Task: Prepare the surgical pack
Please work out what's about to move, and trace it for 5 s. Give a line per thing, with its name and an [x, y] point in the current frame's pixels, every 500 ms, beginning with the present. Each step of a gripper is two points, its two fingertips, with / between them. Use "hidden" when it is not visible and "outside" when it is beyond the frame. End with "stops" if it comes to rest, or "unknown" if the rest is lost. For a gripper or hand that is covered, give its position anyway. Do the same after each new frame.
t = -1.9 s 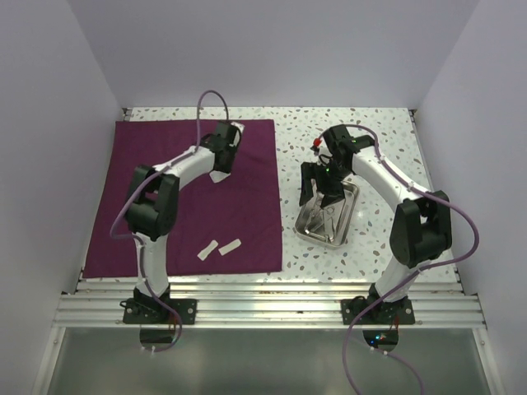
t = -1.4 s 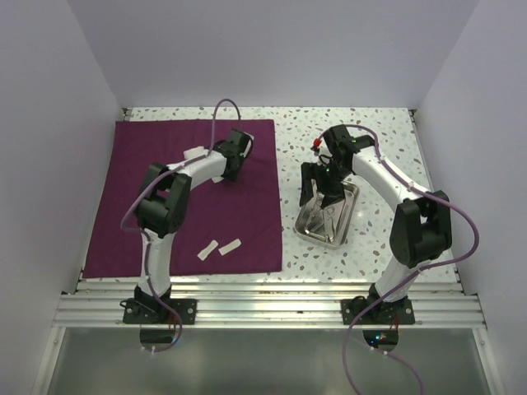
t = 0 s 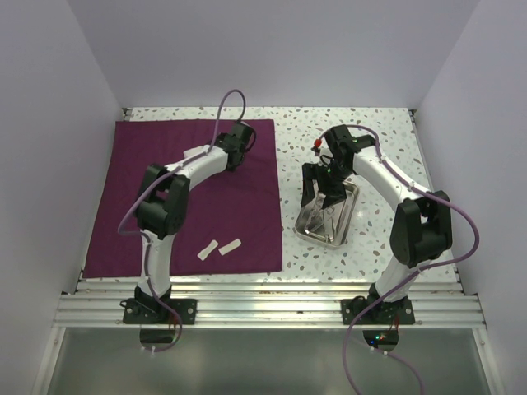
white gauze pad: [194, 153] [194, 153] [194, 153] [194, 153] [194, 153] [194, 153] [194, 153] [194, 153] [194, 153] [192, 147] [190, 142]
robot's left gripper: [211, 158]/[211, 158] [205, 157]/[205, 157] [203, 161]/[203, 161] [210, 166]/[210, 166] [210, 164]/[212, 165] [212, 165]/[216, 168] [211, 165]/[217, 169] [209, 164]/[213, 166] [211, 165]/[211, 165] [201, 149]/[201, 149] [188, 137]/[188, 137]
robot's right gripper: [303, 205]/[323, 207] [303, 206]/[323, 207] [303, 207]/[323, 208] [303, 207]/[323, 208] [303, 207]/[323, 208] [303, 207]/[323, 208] [303, 207]/[323, 208] [303, 207]/[323, 208] [303, 208]/[323, 209] [300, 218]/[319, 220] [298, 220]/[318, 222]

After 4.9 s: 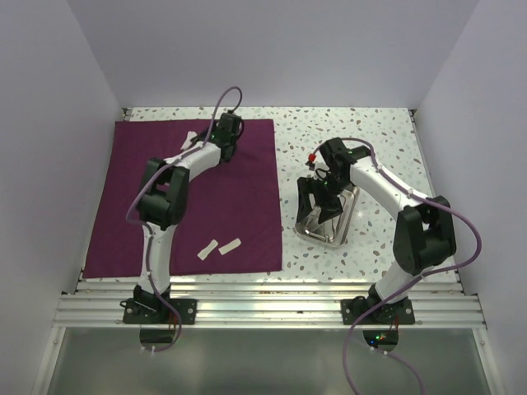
white gauze pad: [190, 142] [190, 144] [191, 148] [192, 151] [193, 152] [193, 152] [193, 152] [193, 152] [193, 152] [195, 150] [197, 149]
robot's left gripper: [193, 140]/[193, 140] [190, 139]/[190, 139] [194, 146]/[194, 146] [196, 153]/[196, 153] [196, 155]/[197, 156] [198, 155]/[200, 157] [199, 156]/[201, 159] [197, 155]/[201, 160] [196, 153]/[200, 158] [195, 152]/[199, 155] [197, 153]/[197, 153]

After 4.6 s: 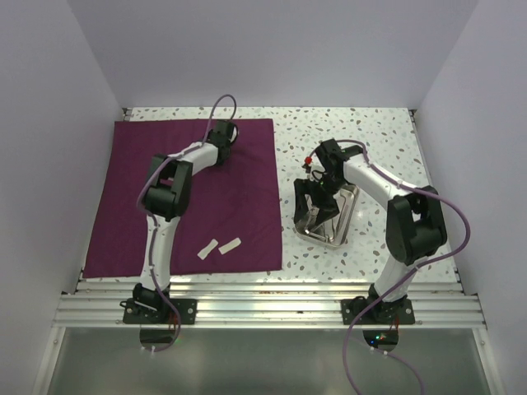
white gauze pad: [196, 150] [198, 149] hidden hidden hidden hidden hidden [314, 208] [318, 211] [321, 210] [323, 209]
robot's left gripper: [196, 152]/[198, 154] [197, 154]/[197, 154] [212, 140]/[212, 140] [259, 190]/[259, 190] [278, 197]/[278, 197] [283, 195]/[283, 195] [284, 199]/[285, 201] [244, 179]/[255, 188] [231, 193]/[243, 198] [226, 194]/[238, 199] [215, 203]/[228, 208]
robot's right gripper: [295, 221]/[315, 223] [294, 218]/[314, 220] [288, 205]/[309, 208] [273, 172]/[291, 190] [272, 175]/[289, 194] [273, 195]/[285, 206] [281, 201]/[281, 201] [308, 204]/[308, 204] [314, 210]/[315, 210] [315, 208]/[317, 208] [317, 197]/[338, 197]

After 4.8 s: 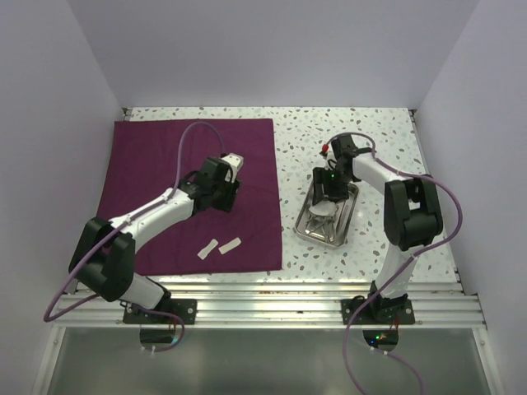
white bandage strip: [230, 246] [230, 246] [230, 246] [230, 246] [230, 246] [229, 245] [229, 243] [241, 230] [256, 217] [260, 217] [257, 230]
robot's left gripper: [218, 198]/[231, 203] [227, 217]/[238, 223] [228, 228]/[237, 234] [228, 239]/[239, 245] [228, 242]/[238, 249] [228, 242]/[235, 247] [229, 243]/[233, 245] [243, 225]/[246, 227] [258, 214]/[262, 216] [261, 214]/[265, 216] [262, 211]/[267, 214]
robot's right gripper: [314, 204]/[329, 204] [324, 186]/[349, 187] [320, 208]/[343, 211] [315, 210]/[338, 212] [315, 211]/[338, 213] [314, 212]/[337, 215] [313, 213]/[335, 215] [294, 205]/[312, 211] [273, 202]/[284, 210] [265, 208]/[273, 213] [264, 210]/[265, 211]

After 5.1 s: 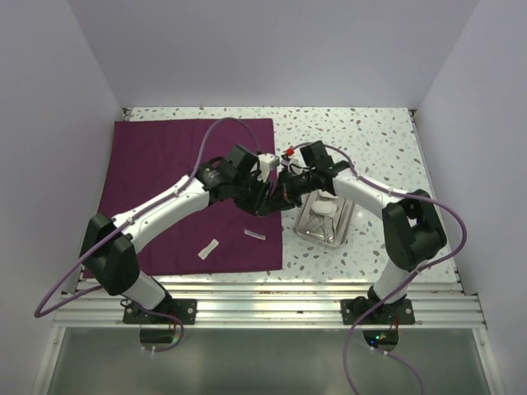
white bandage strip: [255, 235] [255, 233] [255, 233] [255, 233] [256, 233] [257, 232] [269, 220] [308, 216] [324, 222] stops
robot's left gripper: [261, 211]/[268, 214] [234, 210]/[245, 212] [236, 233]/[244, 234] [239, 235]/[246, 236] [240, 236]/[247, 237] [241, 235]/[248, 236] [223, 223]/[233, 223] [205, 234]/[214, 234] [197, 243]/[207, 243] [198, 247]/[209, 247] [204, 247]/[215, 248]
robot's right gripper: [264, 211]/[264, 211] [266, 212]/[274, 215] [267, 232]/[276, 236] [263, 232]/[271, 235] [261, 232]/[267, 235] [262, 234]/[264, 234] [264, 227]/[264, 227] [323, 209]/[323, 209] [327, 220]/[338, 224] [324, 218]/[335, 222] [321, 221]/[332, 225]

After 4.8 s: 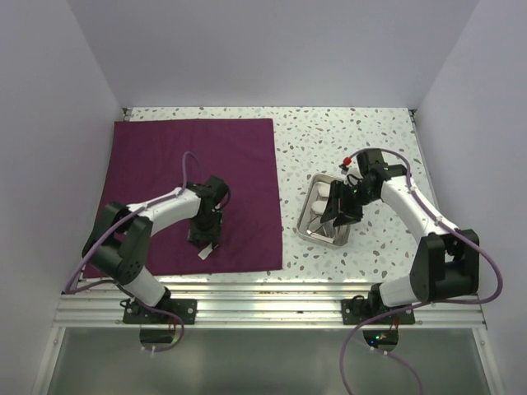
white bandage strip: [207, 249] [209, 251] [211, 252] [211, 252] [213, 252] [216, 247] [228, 232] [250, 215] [263, 211] [292, 212] [319, 215]
robot's left gripper: [202, 246]/[213, 247] [209, 248]/[216, 249] [212, 246]/[216, 247] [210, 246]/[220, 247] [213, 249]/[218, 250] [214, 244]/[217, 245] [226, 233]/[226, 233] [251, 208]/[252, 208] [264, 206]/[264, 206] [256, 202]/[267, 200] [227, 208]/[239, 206]
robot's right gripper: [321, 221]/[332, 224] [318, 223]/[329, 226] [315, 224]/[326, 227] [314, 225]/[325, 227] [314, 224]/[325, 227] [310, 221]/[320, 223] [300, 215]/[310, 217] [273, 215]/[283, 217] [262, 216]/[272, 217] [267, 219]/[267, 219] [310, 217]/[324, 219]

